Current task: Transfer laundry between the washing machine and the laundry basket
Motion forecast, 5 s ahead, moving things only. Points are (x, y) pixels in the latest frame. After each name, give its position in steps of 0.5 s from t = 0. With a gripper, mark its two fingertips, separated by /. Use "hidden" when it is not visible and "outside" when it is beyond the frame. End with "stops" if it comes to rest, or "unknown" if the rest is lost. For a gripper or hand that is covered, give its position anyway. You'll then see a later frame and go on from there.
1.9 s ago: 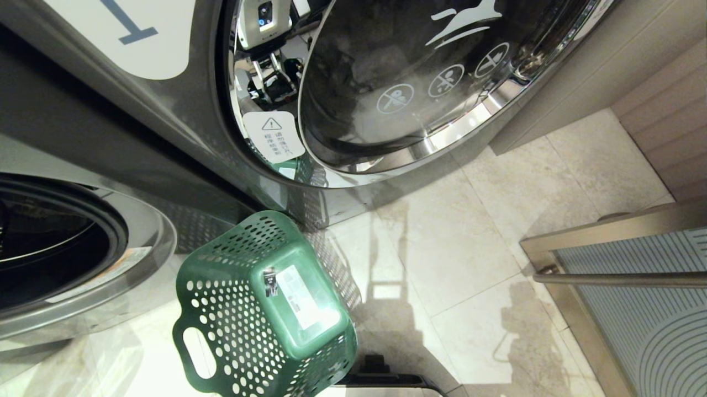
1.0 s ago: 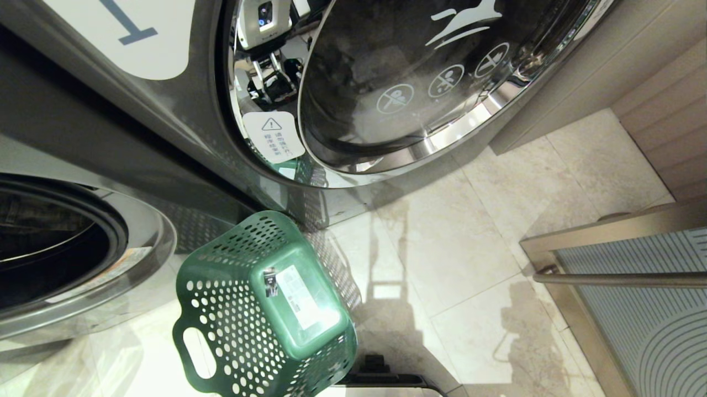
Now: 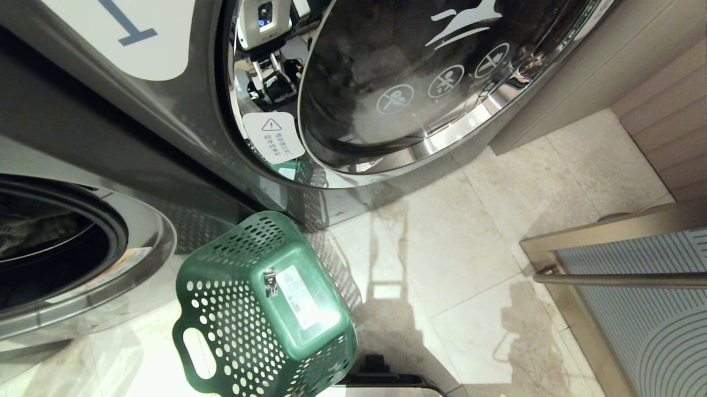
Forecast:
grey-green denim shorts: (28, 229) (27, 234) (25, 238) (24, 243) (25, 251) (28, 272) (27, 277) (25, 280) (50, 290) (67, 301) (74, 300)

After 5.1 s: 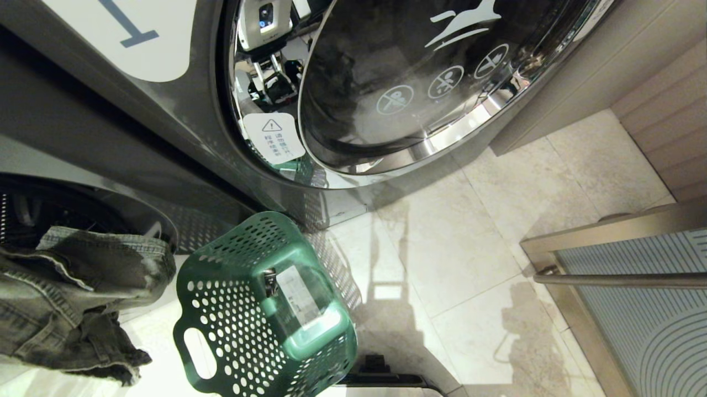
grey-green denim shorts: (75, 300) (85, 296) (115, 296) (149, 295) (184, 295) (189, 306) (194, 307) (196, 307) (230, 303) (288, 297) (288, 297)
robot's left gripper: outside outside/(1, 273) (49, 271)/(53, 272) (64, 271)/(68, 274) (95, 294)/(99, 296) (109, 312)/(113, 315) (111, 311)/(114, 314) (113, 312)/(116, 314) (117, 309)/(127, 316) (108, 296)/(146, 321) (61, 290)/(119, 305)

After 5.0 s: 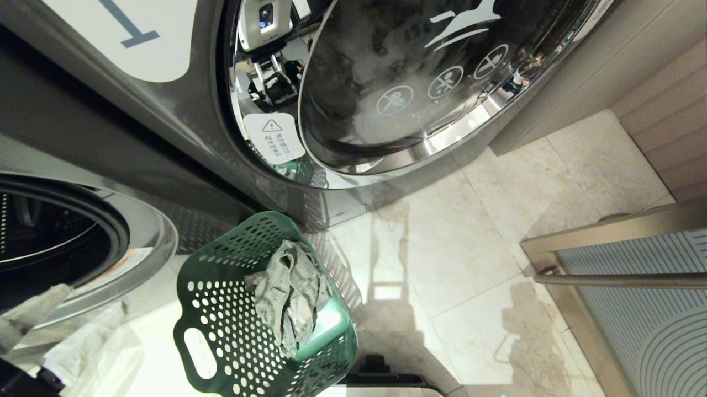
grey-green denim shorts: (288, 297) (288, 297) (288, 297) (288, 297) (288, 297) (288, 297) (291, 303) (295, 317) (297, 331) (297, 343) (298, 355)
robot's left gripper: (61, 290)/(119, 305) outside/(47, 303) outside outside outside stops

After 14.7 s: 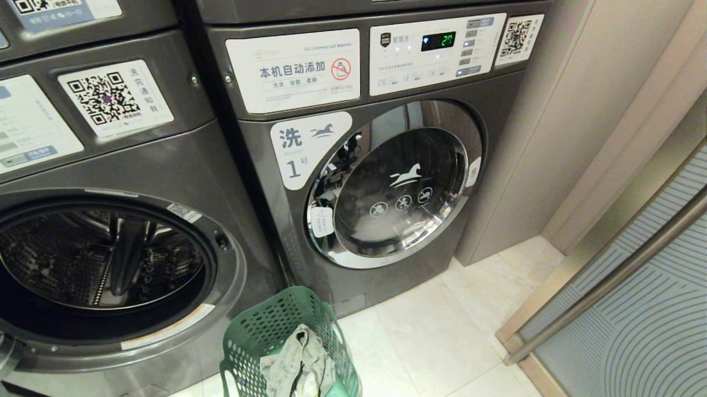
grey-green denim shorts: (298, 365) (298, 365) (298, 365) (298, 365) (298, 365) (298, 365) (298, 365) (298, 365) (288, 366) (275, 366) (262, 367)
round washing machine door: (6, 364) (6, 364) (6, 364) (6, 366) (15, 374) (21, 378) (24, 377) (24, 377) (21, 378) (17, 379) (13, 380)

